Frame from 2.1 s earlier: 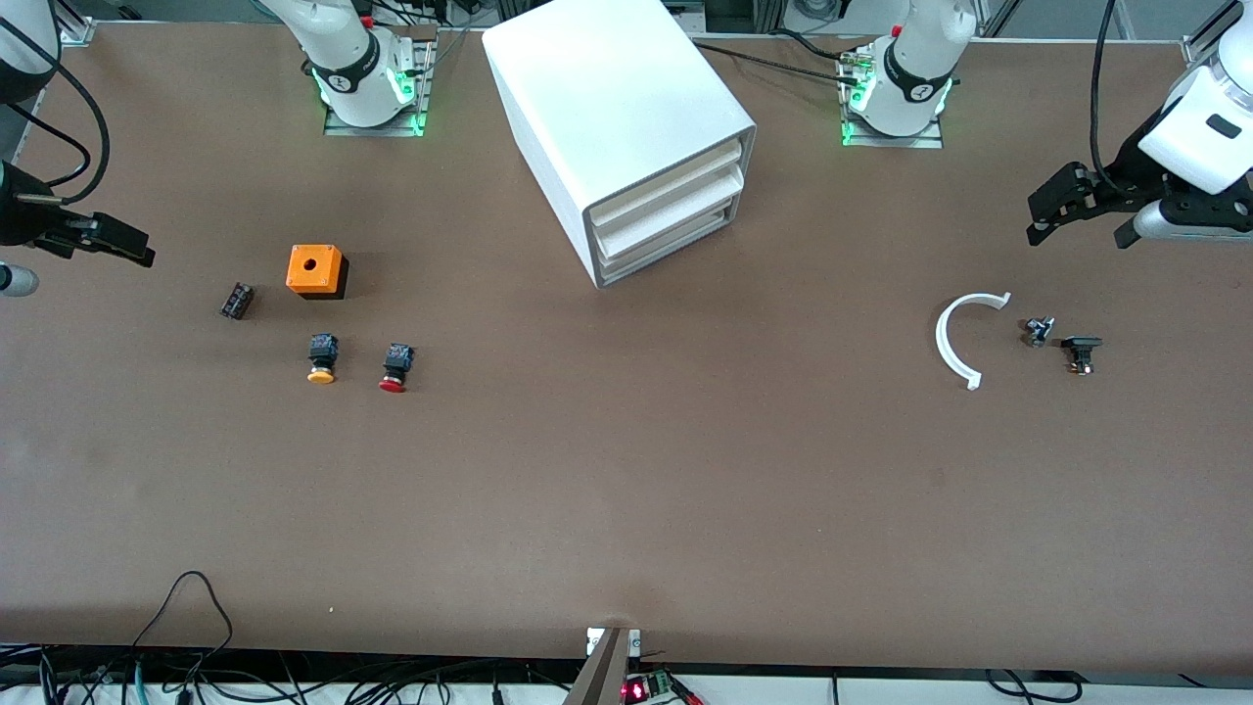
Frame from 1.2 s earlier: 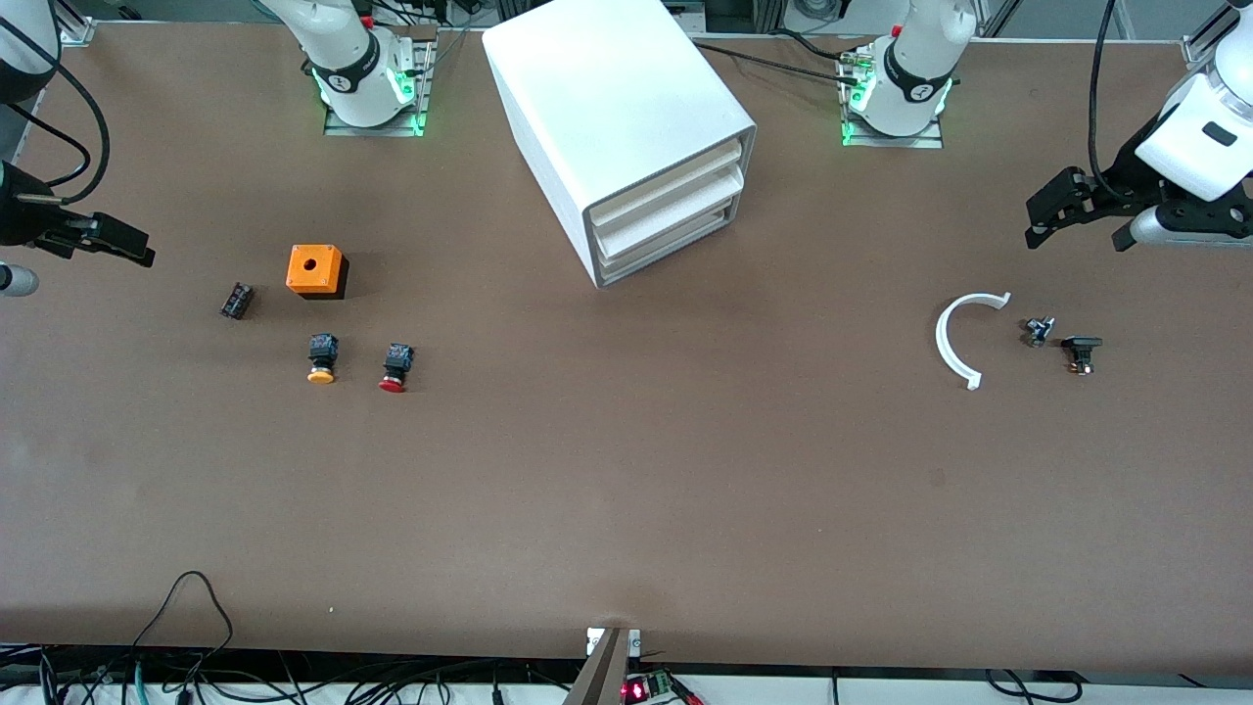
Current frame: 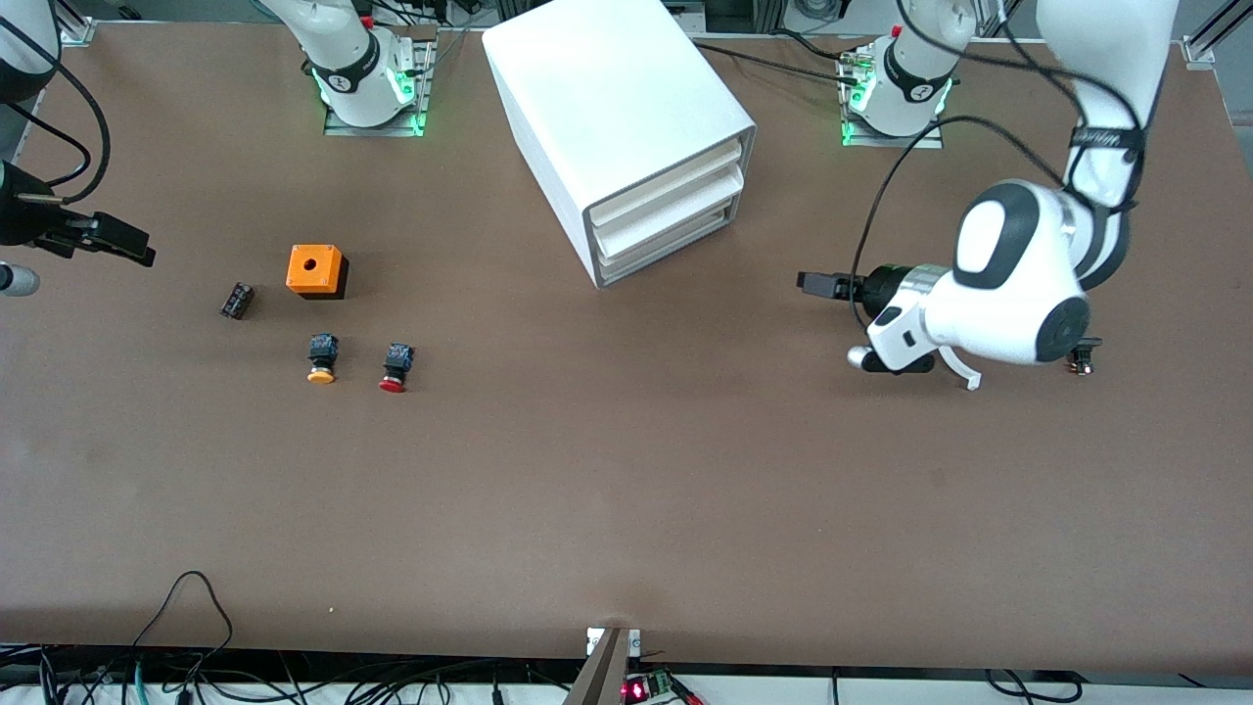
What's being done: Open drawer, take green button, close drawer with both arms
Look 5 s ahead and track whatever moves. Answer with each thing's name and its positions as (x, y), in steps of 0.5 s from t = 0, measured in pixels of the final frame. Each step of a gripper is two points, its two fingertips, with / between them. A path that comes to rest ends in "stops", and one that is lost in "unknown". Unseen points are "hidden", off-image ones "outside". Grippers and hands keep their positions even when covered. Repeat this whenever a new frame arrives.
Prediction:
white bottom drawer: (634, 178) (634, 178) (634, 178) (634, 178) (634, 178) (641, 188) (675, 239) (688, 260) (694, 272) stops
green push button: hidden hidden hidden hidden hidden hidden (687, 264) (692, 275) (698, 289) stops
robot's left gripper: (797, 279)/(843, 282) (770, 287)/(808, 288) (713, 258)/(743, 267) (684, 221)/(714, 233) (680, 207)/(708, 219) (682, 207)/(693, 213) (723, 262)/(728, 265) (748, 309)/(760, 315) (835, 351)/(877, 374) (968, 277)/(1032, 310) (1068, 232)/(1152, 244)
robot's right gripper: (74, 251)/(148, 259) (74, 252)/(148, 260) (74, 254)/(147, 262) (84, 258)/(156, 265) (96, 260)/(168, 265) (106, 262)/(178, 266) (113, 264)/(186, 266) (184, 292)/(257, 284) (368, 339)/(434, 307) (543, 339)/(584, 285) (639, 347)/(668, 295)

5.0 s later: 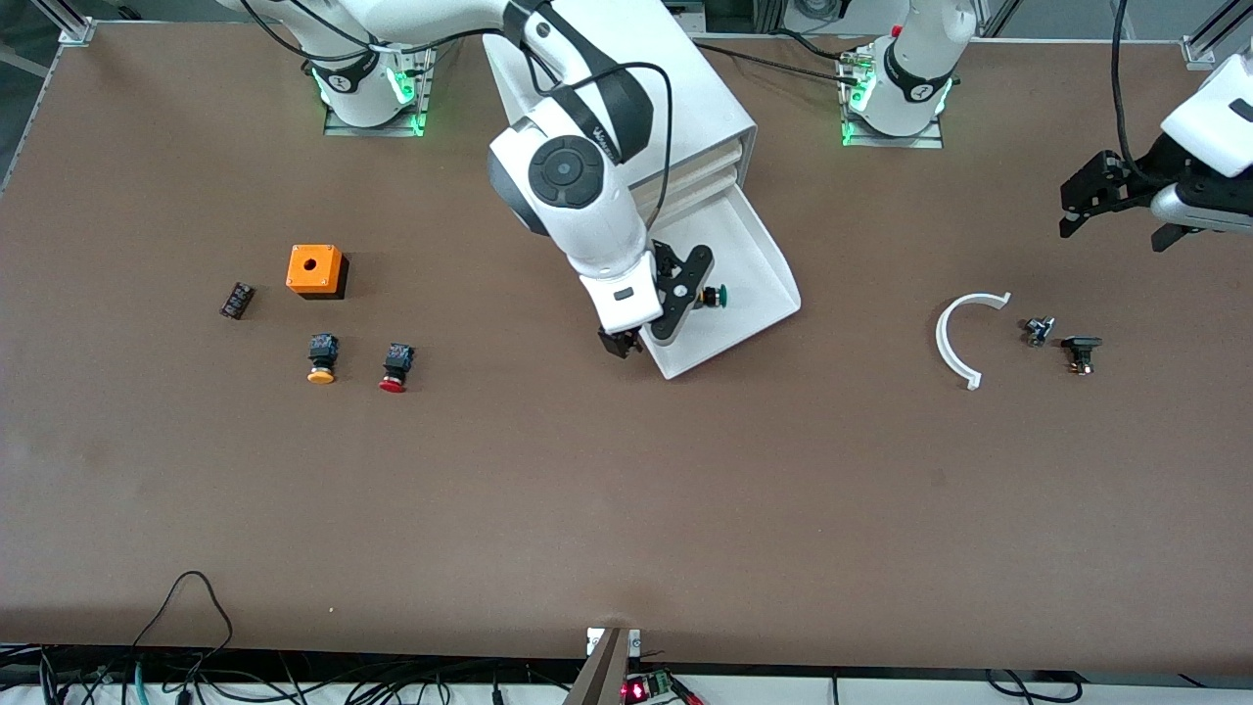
green push button: (701, 296) hidden hidden hidden hidden hidden hidden hidden (701, 323) (542, 405) (361, 470)
robot's left gripper: (1065, 232)/(1150, 245) (1072, 239)/(1155, 247) (1082, 242)/(1164, 248) (1081, 241)/(1163, 246) (1081, 240)/(1162, 246) (1076, 243)/(1157, 249) (1066, 250)/(1146, 256) (1056, 256)/(1133, 263) (956, 316)/(1024, 317) (803, 369)/(856, 359) (745, 362)/(793, 352)
robot's right gripper: (635, 348)/(665, 296) (668, 325)/(690, 274) (671, 327)/(689, 278) (673, 325)/(690, 277) (678, 319)/(693, 272) (680, 322)/(695, 275) (681, 319)/(692, 282) (682, 314)/(686, 298) (680, 324)/(687, 307) (508, 409)/(527, 393) (306, 448)/(331, 438)

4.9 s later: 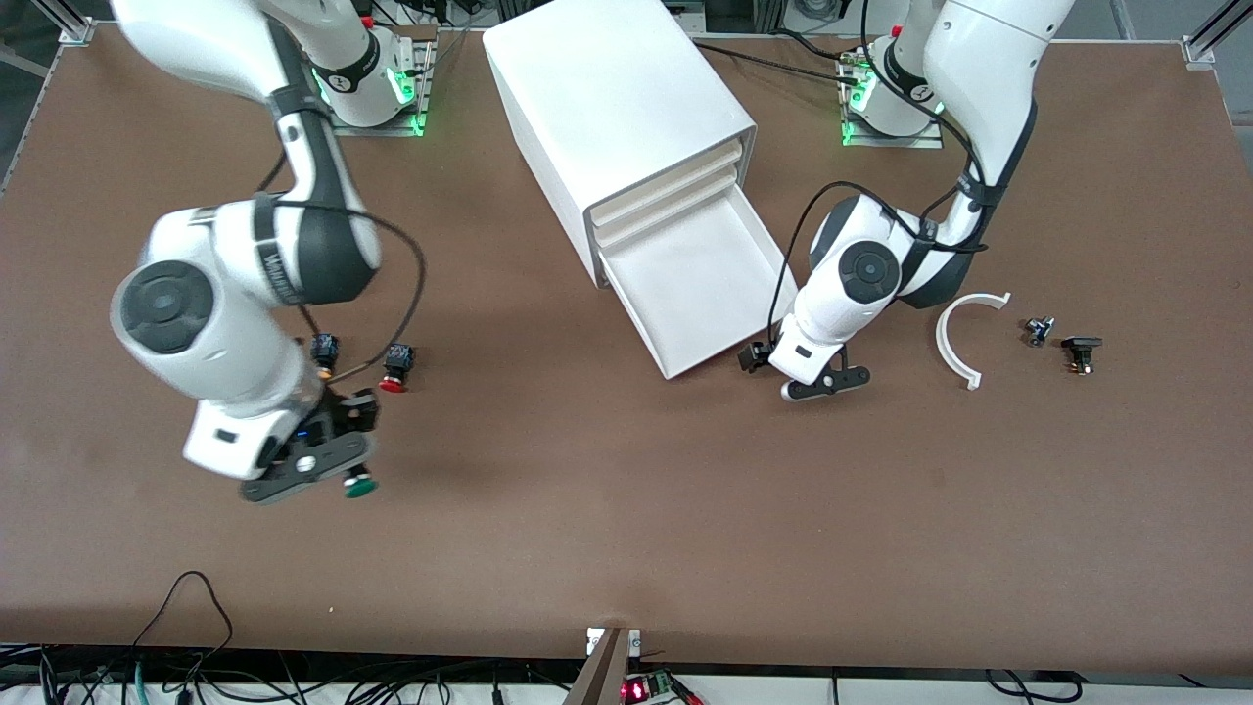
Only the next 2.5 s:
white bottom drawer: (697, 278) (671, 235) (658, 215) (645, 195) (634, 178) (634, 178)
green push button: (356, 478) (374, 443) hidden hidden hidden (460, 403)
robot's left gripper: (750, 367)/(799, 357) (710, 307)/(759, 304) (687, 247)/(736, 250) (690, 247)/(739, 250) (796, 325)/(854, 319) (960, 255)/(1037, 261)
robot's right gripper: (334, 452)/(358, 442) (356, 413)/(381, 408) (385, 402)/(407, 403) (437, 390)/(456, 392) (451, 381)/(470, 384) (427, 377)/(476, 387)

